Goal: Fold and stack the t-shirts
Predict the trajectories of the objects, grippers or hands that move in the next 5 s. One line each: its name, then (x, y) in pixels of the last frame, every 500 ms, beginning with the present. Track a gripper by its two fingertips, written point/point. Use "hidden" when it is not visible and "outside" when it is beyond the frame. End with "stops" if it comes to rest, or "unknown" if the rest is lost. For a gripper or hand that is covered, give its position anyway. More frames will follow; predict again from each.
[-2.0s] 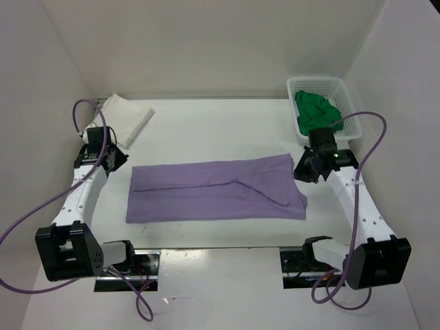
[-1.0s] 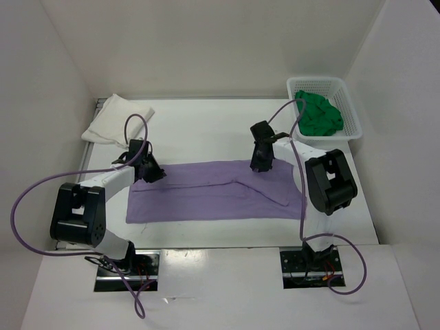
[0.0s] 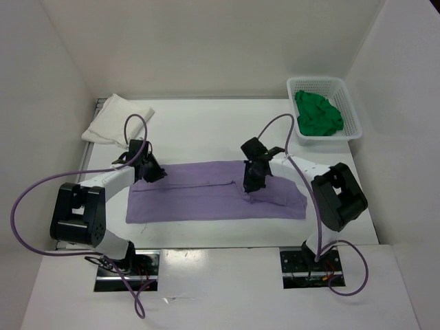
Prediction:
purple t-shirt: (217, 190) (217, 189) (211, 180) (195, 161) (191, 156) (194, 157) (200, 159) (222, 163) (224, 163) (225, 158) (226, 152)
robot's left gripper: (164, 175)/(166, 174) (163, 165)/(166, 163) (164, 176)/(167, 174) (173, 175)/(177, 172) (164, 172)/(168, 169) (165, 173)/(169, 171) (178, 182)/(183, 181) (177, 203)/(197, 198) (176, 214)/(184, 211) (184, 217)/(184, 216) (183, 212)/(183, 212)
robot's right gripper: (246, 191)/(246, 191) (241, 187)/(241, 188) (246, 170)/(246, 170) (208, 129)/(208, 129) (202, 147)/(207, 148) (187, 187)/(194, 189) (215, 191)/(215, 191) (245, 198)/(251, 201) (239, 226)/(246, 230) (238, 226)/(238, 226) (235, 224)/(235, 224)

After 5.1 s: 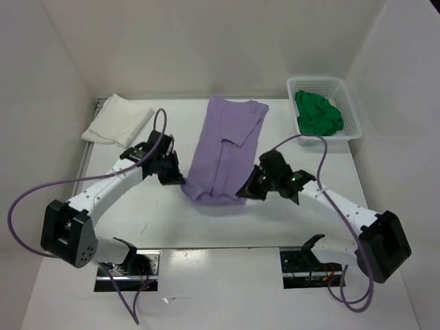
purple t-shirt: (226, 151) (227, 144) (227, 143) (227, 142) (225, 144) (217, 154) (209, 164) (206, 165) stops
robot's left gripper: (184, 183)/(184, 183) (194, 142)/(194, 142) (195, 136)/(199, 134) (207, 156)/(210, 155) (201, 177)/(204, 176) (189, 193)/(193, 191) (190, 208)/(194, 206) (189, 210)/(194, 208) (177, 205)/(183, 202) (179, 216)/(186, 212) (181, 213)/(181, 213)
robot's right gripper: (237, 195)/(237, 195) (258, 156)/(258, 156) (257, 145)/(259, 146) (232, 156)/(232, 156) (231, 183)/(231, 183) (225, 184)/(225, 184) (209, 182)/(209, 182) (198, 159)/(198, 159) (214, 164)/(214, 164) (240, 196)/(246, 198) (237, 200)/(237, 200)

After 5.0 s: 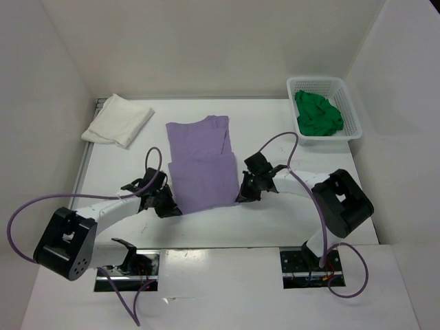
purple t-shirt: (203, 165) (210, 160) (216, 151) (214, 142) (214, 141) (212, 142) (214, 141) (217, 141) (219, 133) (149, 118) (130, 115)
robot's left gripper: (180, 213)/(180, 213) (176, 204)/(176, 204) (182, 135)/(182, 135) (181, 124)/(181, 123) (186, 128)/(190, 126) (193, 174)/(197, 172) (175, 162)/(190, 151) (185, 148)/(191, 143) (200, 129)/(200, 129) (124, 99)/(128, 95) (109, 142)/(115, 123)
robot's right gripper: (237, 201)/(237, 201) (241, 206)/(241, 206) (247, 136)/(247, 136) (240, 119)/(241, 120) (237, 132)/(237, 132) (235, 159)/(235, 159) (236, 152)/(240, 153) (240, 158)/(245, 160) (239, 159)/(245, 161) (238, 162)/(243, 164) (235, 161)/(247, 166)

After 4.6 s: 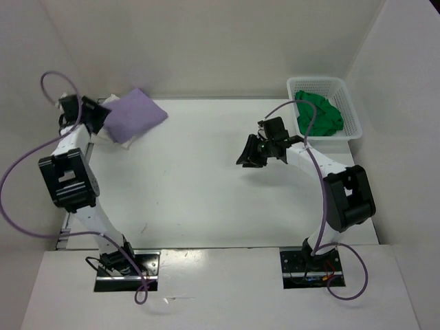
green t-shirt: (318, 115) (318, 115) (318, 115) (318, 115) (318, 115) (316, 112) (295, 85) (275, 61) (257, 100) (238, 139) (220, 175)
robot's left gripper: (105, 122)/(112, 110) (123, 136)/(132, 121) (213, 196)/(225, 189) (203, 189)/(214, 179) (191, 183)/(201, 171) (181, 181)/(192, 170) (177, 184)/(190, 173) (173, 170)/(185, 161) (157, 159)/(167, 150) (186, 175)/(187, 175) (183, 187)/(189, 184)
robot's right gripper: (237, 163)/(242, 165) (234, 154)/(251, 161) (264, 117)/(271, 121) (309, 100)/(314, 104) (322, 109)/(335, 118) (322, 122)/(323, 123) (323, 100)/(323, 100) (284, 36)/(284, 36) (236, 119)/(246, 126) (240, 184)/(241, 184) (219, 204)/(233, 204)

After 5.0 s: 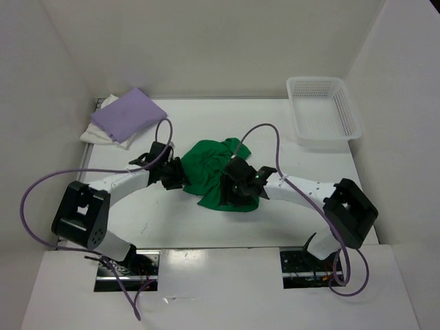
green t-shirt: (220, 175) (220, 175) (220, 175) (220, 175) (219, 175) (219, 175) (219, 175) (223, 174) (228, 174) stops
robot's left gripper: (183, 186)/(190, 184) (146, 160)/(150, 156) (144, 168)/(149, 163) (156, 170)/(161, 166) (151, 173)/(160, 165) (152, 174)/(163, 165) (165, 179)/(180, 167) (172, 164)/(177, 159) (182, 181)/(191, 178) (182, 182)/(189, 177) (187, 184)/(195, 175)
robot's right gripper: (220, 205)/(233, 205) (189, 191)/(194, 191) (179, 190)/(187, 188) (190, 190)/(190, 190) (188, 190)/(196, 188) (182, 188)/(189, 187) (191, 185)/(191, 185) (261, 156)/(261, 156) (285, 148)/(285, 148) (299, 148)/(299, 148) (293, 150)/(293, 150)

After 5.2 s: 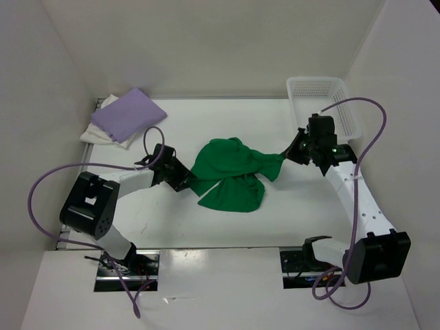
green t-shirt: (230, 174) (230, 173) (217, 165) (180, 146) (170, 140) (172, 144) (173, 146) (210, 163) (225, 170) stops
robot's left gripper: (190, 185)/(196, 177) (195, 177)/(195, 177) (182, 123)/(182, 123) (124, 62)/(124, 62) (167, 115)/(167, 115) (160, 164)/(160, 164) (159, 168)/(159, 168) (157, 171)/(157, 171) (158, 174)/(158, 174) (161, 173)/(161, 173) (163, 171)/(163, 171)
robot's right gripper: (283, 154)/(283, 154) (272, 159)/(272, 159) (266, 131)/(266, 131) (283, 31)/(283, 31) (243, 145)/(244, 145) (210, 145)/(222, 148) (199, 141)/(199, 141) (265, 156)/(265, 156) (259, 154)/(263, 156) (250, 155)/(260, 159) (254, 157)/(256, 158)

